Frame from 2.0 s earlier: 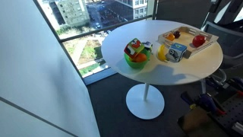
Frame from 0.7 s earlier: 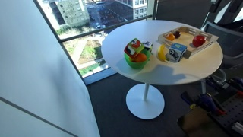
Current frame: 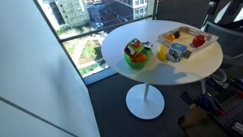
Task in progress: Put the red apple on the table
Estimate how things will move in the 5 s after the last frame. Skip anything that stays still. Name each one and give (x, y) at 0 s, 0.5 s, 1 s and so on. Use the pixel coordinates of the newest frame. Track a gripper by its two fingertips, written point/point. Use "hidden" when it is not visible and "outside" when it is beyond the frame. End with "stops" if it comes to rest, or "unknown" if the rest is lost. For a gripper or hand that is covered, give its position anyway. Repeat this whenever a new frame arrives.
gripper: (230, 15)/(210, 16) (226, 15)/(207, 17) (229, 17)/(210, 20) (232, 21)/(212, 23) (233, 24)/(213, 26) (233, 26)/(213, 28) (233, 26)/(213, 28) (232, 26)/(212, 27) (223, 25)/(206, 27) (217, 26)/(202, 29) (212, 29)/(198, 32)

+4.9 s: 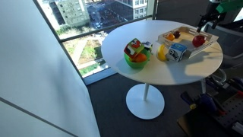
red apple: (199, 41) (199, 41) (199, 41) (199, 41) (199, 41) (199, 41) (199, 41) (198, 41) (196, 38) (192, 33) (187, 31)
gripper: (212, 29)/(199, 32) (210, 32)/(197, 35) (207, 34)/(195, 37) (205, 36)/(194, 40) (204, 38)/(193, 41) (203, 39)/(192, 42) (203, 39)/(192, 42) (202, 39)/(193, 42) (201, 37)/(192, 40) (196, 31)/(187, 35) (191, 29)/(182, 33)

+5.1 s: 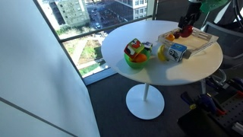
red apple: (186, 31) (184, 31) (183, 34) (182, 37) (182, 39) (181, 40) (178, 42) (173, 46) (168, 50) (165, 55) (164, 59)
gripper: (190, 29)/(181, 33) (187, 28)/(179, 33) (184, 31)/(178, 37) (184, 35)/(178, 41) (184, 36)/(178, 42) (184, 37)/(178, 42) (179, 38)/(174, 45) (174, 43)/(169, 50) (170, 47)/(166, 55) (166, 51)/(162, 58) (165, 55)/(161, 63)

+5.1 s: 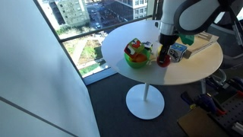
gripper: (165, 56)/(161, 64) (164, 59)/(161, 66) (164, 58)/(160, 67) (163, 57)/(160, 66) (166, 52)/(162, 61) (174, 48)/(168, 57) (184, 44)/(175, 52) (195, 42)/(183, 49) (202, 35)/(189, 42) (208, 25)/(193, 32) (215, 16)/(198, 23)

